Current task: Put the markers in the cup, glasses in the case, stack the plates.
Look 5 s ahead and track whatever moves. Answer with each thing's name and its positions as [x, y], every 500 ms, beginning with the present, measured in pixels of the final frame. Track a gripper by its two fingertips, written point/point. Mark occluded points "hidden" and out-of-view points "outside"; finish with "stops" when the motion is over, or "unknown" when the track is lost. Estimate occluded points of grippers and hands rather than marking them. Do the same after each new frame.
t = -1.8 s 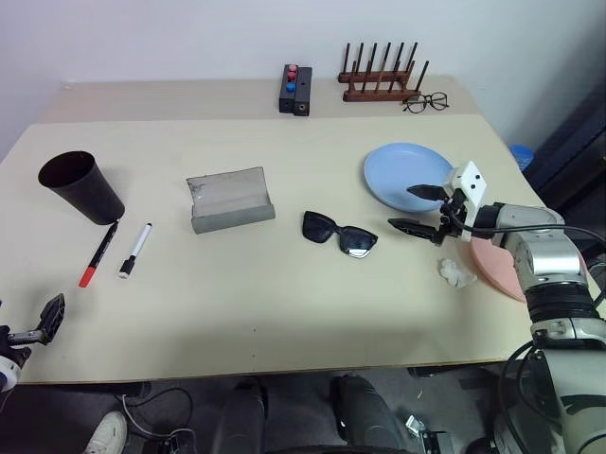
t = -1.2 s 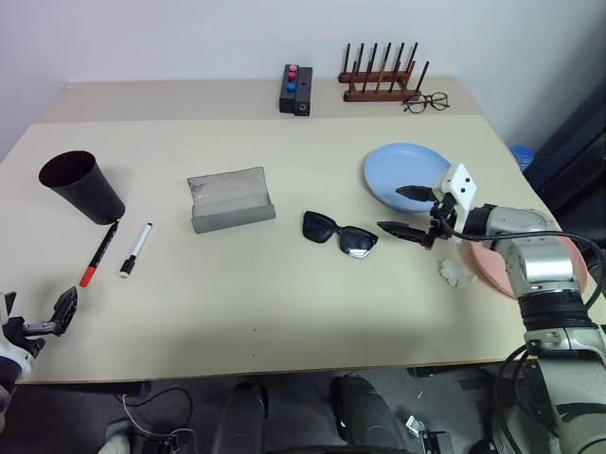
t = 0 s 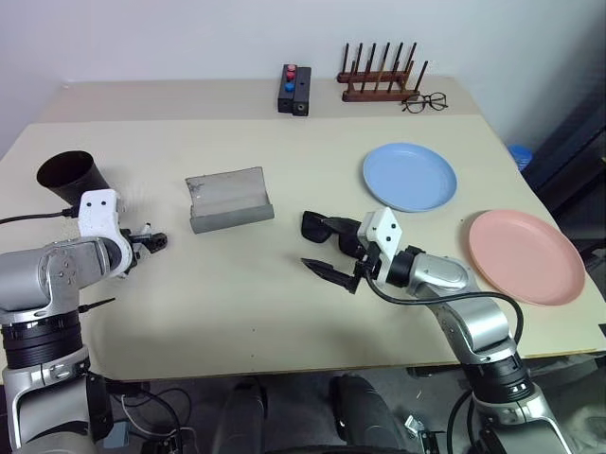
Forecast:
white marker with black cap: [135, 251] [141, 247] [86, 178] [31, 115] [41, 131] hidden hidden hidden hidden hidden [61, 169]
black marker with red cap: hidden hidden hidden [98, 254] [98, 254] [98, 254] [97, 254] [95, 254] [95, 254] [97, 253] [133, 245]
tall dark cup: [81, 185] [81, 185] [81, 185] [81, 185] [81, 185] [81, 185] [80, 186] [77, 186] [77, 186] [80, 185] [62, 167]
left gripper: [166, 241]/[117, 238] [154, 247]/[132, 245] [94, 185]/[84, 185] [43, 124]/[34, 126] [53, 138]/[43, 141] [69, 145]/[35, 155] [88, 171]/[39, 182] [106, 216]/[60, 219] [116, 253]/[78, 250] [111, 249]/[93, 247] [138, 244]/[129, 242]
right gripper: [301, 258]/[321, 220] [296, 274]/[309, 229] [281, 250]/[299, 202] [259, 218]/[286, 175] [252, 214]/[281, 176] [253, 211]/[283, 175] [256, 211]/[285, 175] [260, 212]/[289, 175] [262, 222]/[290, 185] [276, 276]/[288, 224] [275, 281]/[285, 228]

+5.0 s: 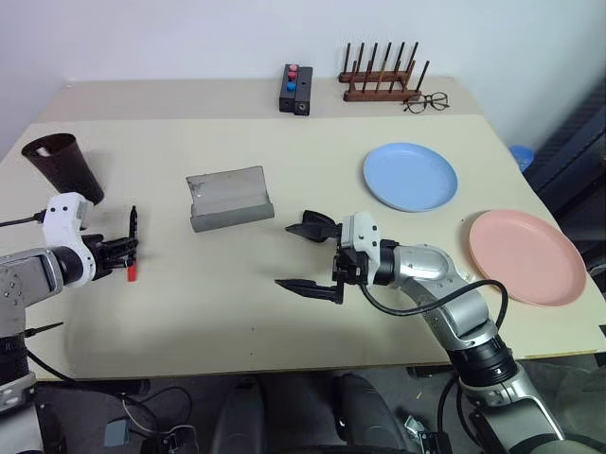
black marker with red cap: [133, 245] [124, 217] hidden hidden [18, 126] [23, 130] hidden hidden hidden hidden hidden
left gripper: [138, 244]/[129, 242] [129, 218]/[121, 216] [67, 161]/[59, 162] [13, 117]/[5, 120] [23, 124]/[14, 126] [28, 129]/[19, 132] [39, 122]/[12, 134] [55, 123]/[2, 144] [188, 184]/[150, 177] [236, 224]/[213, 203] [227, 238]/[216, 226]
right gripper: [275, 281]/[285, 228] [272, 280]/[282, 228] [268, 278]/[280, 226] [265, 275]/[278, 223] [262, 265]/[276, 213] [255, 245]/[274, 194] [252, 236]/[273, 186] [252, 237]/[272, 187] [261, 243]/[279, 193] [279, 260]/[291, 207] [303, 278]/[308, 224]

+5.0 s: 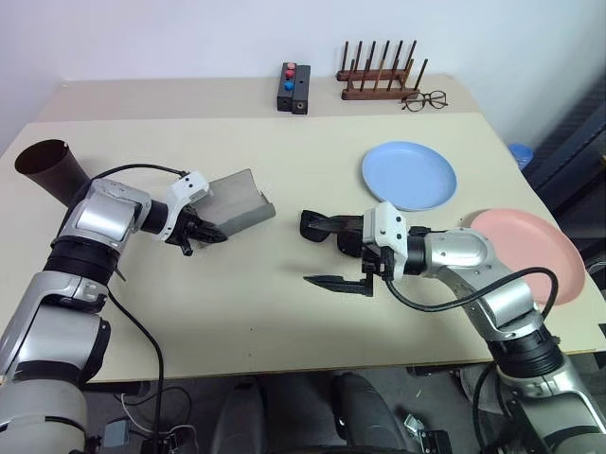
gray glasses case: [227, 207] [225, 253] [237, 268] stops
black sunglasses: [339, 234] [339, 234] [339, 234] [339, 234] [339, 234] [339, 234] [339, 234] [341, 233] [341, 231] [311, 231] [272, 237]
left gripper: [227, 238]/[216, 226] [214, 289]/[206, 278] [216, 306]/[208, 291] [221, 302]/[219, 275] [225, 282]/[219, 246] [211, 291]/[195, 255] [203, 304]/[181, 270] [210, 298]/[187, 264] [213, 292]/[190, 255] [185, 282]/[155, 248] [162, 275]/[128, 245]
right gripper: [303, 278]/[308, 224] [356, 269]/[364, 220] [360, 279]/[365, 233] [348, 270]/[355, 223] [340, 262]/[351, 219] [328, 248]/[342, 213] [332, 241]/[342, 213] [344, 241]/[347, 221] [340, 234]/[341, 225] [310, 233]/[311, 224] [272, 238]/[273, 229]

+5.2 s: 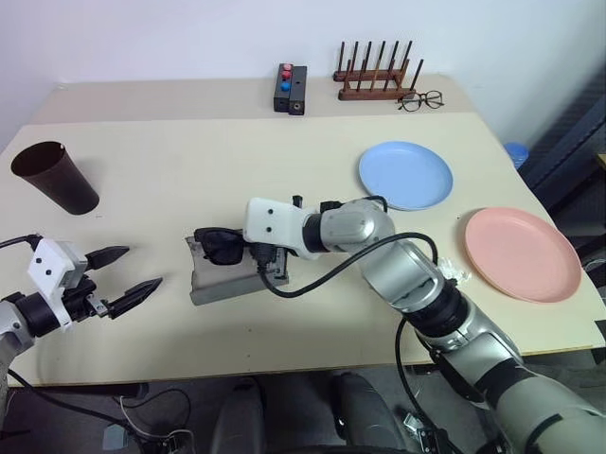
gray glasses case: [237, 264] [245, 266] [253, 262] [252, 262] [252, 262] [252, 262] [257, 260] [258, 263] [258, 275] [259, 285] [259, 285]
black sunglasses: [243, 247] [254, 253] [253, 261] [252, 255] [253, 253] [252, 259] [258, 257] [258, 259] hidden hidden hidden
left gripper: [163, 278]/[130, 248] [167, 279]/[134, 249] [172, 276]/[141, 246] [175, 267]/[142, 239] [174, 263]/[140, 236] [172, 268]/[138, 240] [187, 196]/[182, 190] [252, 227]/[247, 221] [257, 250]/[254, 243] [260, 271]/[258, 264] [258, 245]/[254, 237]
right gripper: [244, 248]/[245, 239] [252, 253]/[253, 244] [254, 260]/[255, 251] [256, 251]/[266, 229] [259, 249]/[268, 231] [278, 251]/[279, 242] [282, 235]/[284, 230] [294, 244]/[294, 240] [302, 248]/[303, 244] [308, 246]/[309, 242] [391, 217]/[400, 196]

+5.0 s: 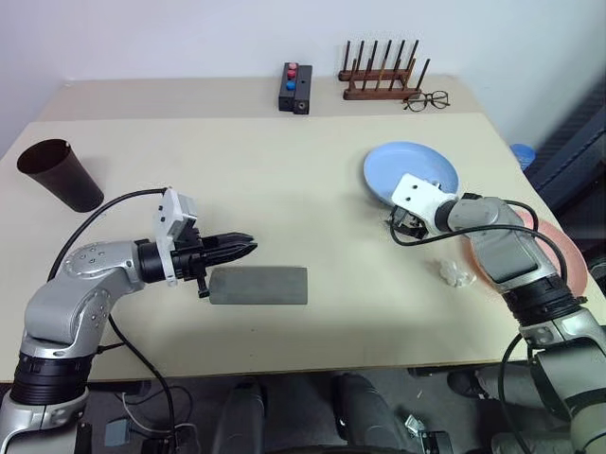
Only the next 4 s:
tall dark cup: [60, 174] [60, 174] [66, 173] [73, 171] [73, 171] [73, 171] [73, 171] [66, 174] [64, 175]
blue plate: [410, 177] [422, 169] [476, 206] [543, 249] [541, 251] [540, 254] [539, 256] [533, 253] [532, 253]
crumpled white tissue: [456, 273] [456, 273] [456, 273] [456, 273] [459, 272] [461, 270] [467, 249] [501, 250] [505, 253]
left gripper: [258, 245]/[254, 237] [277, 255]/[275, 248] [289, 247]/[286, 240] [302, 236]/[299, 228] [298, 237]/[295, 229] [294, 238]/[291, 231] [291, 239]/[288, 232] [278, 238]/[274, 231] [204, 237]/[197, 232]
right gripper: [391, 217]/[400, 196] [404, 204]/[408, 197] [461, 244]/[464, 237] [530, 292]/[533, 285] [503, 285]/[507, 277] [476, 277]/[480, 270] [460, 255]/[465, 249] [494, 254]/[501, 242] [431, 217]/[443, 199]

